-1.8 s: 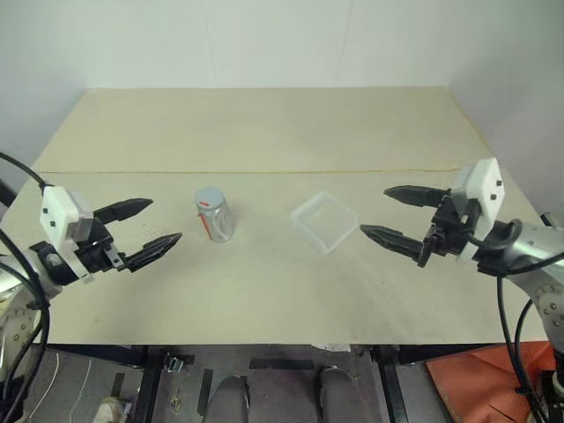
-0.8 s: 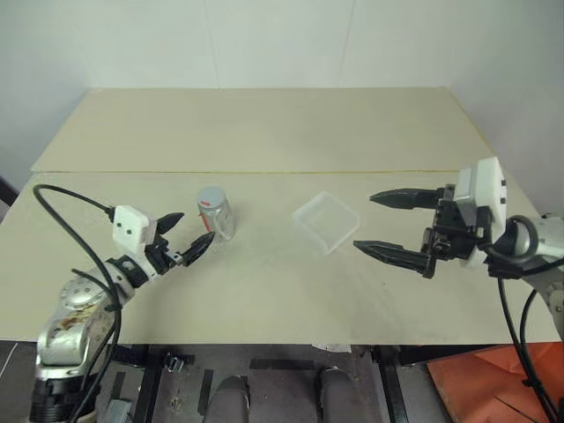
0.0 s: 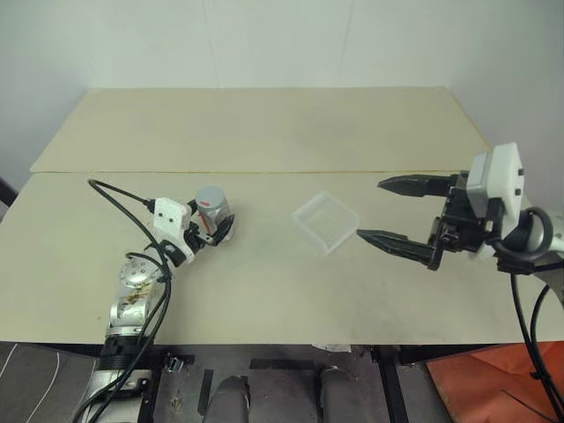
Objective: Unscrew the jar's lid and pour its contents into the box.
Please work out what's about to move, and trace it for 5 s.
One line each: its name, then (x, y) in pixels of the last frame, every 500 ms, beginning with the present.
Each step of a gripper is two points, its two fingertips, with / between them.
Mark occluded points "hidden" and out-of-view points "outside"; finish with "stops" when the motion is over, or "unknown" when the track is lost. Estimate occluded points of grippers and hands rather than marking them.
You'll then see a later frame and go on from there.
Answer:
silver can-shaped jar: (215, 218) (216, 216) (231, 209) (260, 204) (272, 208) (266, 220) (260, 232) (265, 223) (270, 210) (259, 208) (247, 209)
gray lid with red mark: (210, 198) (212, 198) (226, 185) (256, 177) (269, 181) (263, 192) (256, 204) (261, 196) (268, 183) (255, 180) (242, 179)
left gripper: (203, 199)/(234, 214) (206, 199)/(233, 209) (230, 191)/(247, 204) (264, 185)/(274, 206) (277, 187)/(285, 212) (272, 198)/(280, 226) (267, 208)/(276, 239) (271, 201)/(278, 230) (275, 189)/(282, 216) (265, 186)/(273, 212) (254, 186)/(264, 212)
right gripper: (377, 184)/(356, 231) (375, 185)/(355, 233) (340, 163)/(320, 208) (292, 153)/(270, 192) (268, 161)/(252, 198) (250, 173)/(248, 214) (233, 185)/(244, 229) (245, 169)/(241, 215) (260, 155)/(239, 194) (266, 149)/(245, 186) (285, 137)/(267, 175)

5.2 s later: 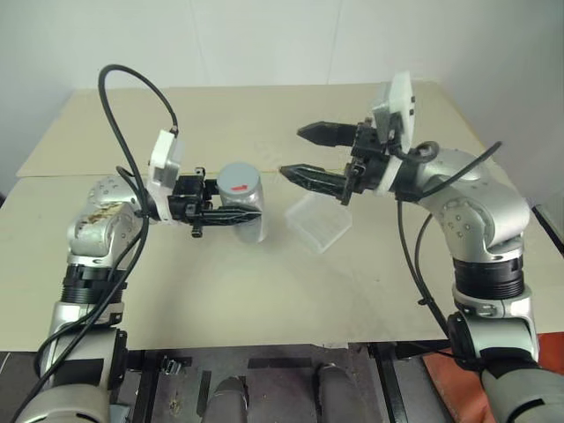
silver can-shaped jar: (245, 209) (258, 210) (256, 210) (246, 211) (252, 212) (260, 213) (259, 212) (252, 212) (250, 212) (255, 211) (260, 210)
gray lid with red mark: (239, 180) (255, 181) (253, 181) (242, 183) (248, 185) (256, 185) (256, 185) (248, 184) (245, 184) (250, 183) (256, 182)
left gripper: (252, 186)/(262, 212) (266, 187)/(276, 213) (263, 187)/(272, 213) (252, 189)/(262, 214) (259, 191)/(268, 216) (267, 191)/(277, 217) (266, 191)/(276, 216) (258, 189)/(268, 216) (257, 189)/(266, 216) (262, 189)/(271, 215) (267, 189)/(276, 215)
right gripper: (296, 132)/(279, 169) (243, 140)/(225, 185) (243, 150)/(226, 193) (256, 153)/(241, 197) (264, 145)/(248, 188) (258, 149)/(241, 192) (247, 155)/(231, 198) (269, 151)/(251, 190) (285, 146)/(265, 183) (269, 151)/(250, 190) (252, 155)/(235, 198)

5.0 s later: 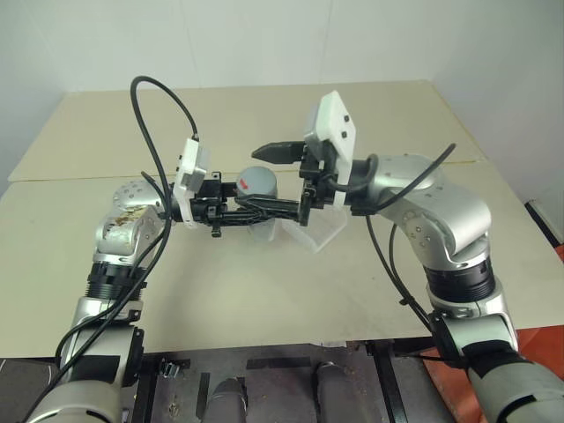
silver can-shaped jar: (260, 210) (259, 210) (256, 217) (236, 199) (237, 186) (271, 168) (312, 166) (328, 163) (257, 158) (222, 185) (229, 201)
gray lid with red mark: (256, 182) (256, 182) (268, 163) (376, 177) (382, 231) (385, 231) (392, 233) (397, 234) (396, 233) (385, 230) (384, 230)
small brown nut: hidden hidden hidden hidden hidden hidden hidden hidden (345, 235) (336, 234) (334, 234)
left gripper: (267, 189)/(276, 215) (267, 189)/(276, 215) (263, 199)/(272, 225) (241, 183)/(254, 203) (241, 171)/(255, 187) (282, 155)/(272, 172) (328, 165)/(322, 175) (347, 167)/(343, 175) (260, 140)/(265, 155) (214, 172)/(236, 179) (217, 189)/(244, 203)
right gripper: (251, 155)/(234, 198) (248, 163)/(235, 195) (260, 145)/(247, 172) (375, 164)/(354, 178) (384, 215)/(365, 220) (377, 188)/(349, 209) (363, 200)/(339, 226) (357, 208)/(335, 237) (368, 201)/(342, 233) (370, 194)/(346, 225) (365, 196)/(342, 227)

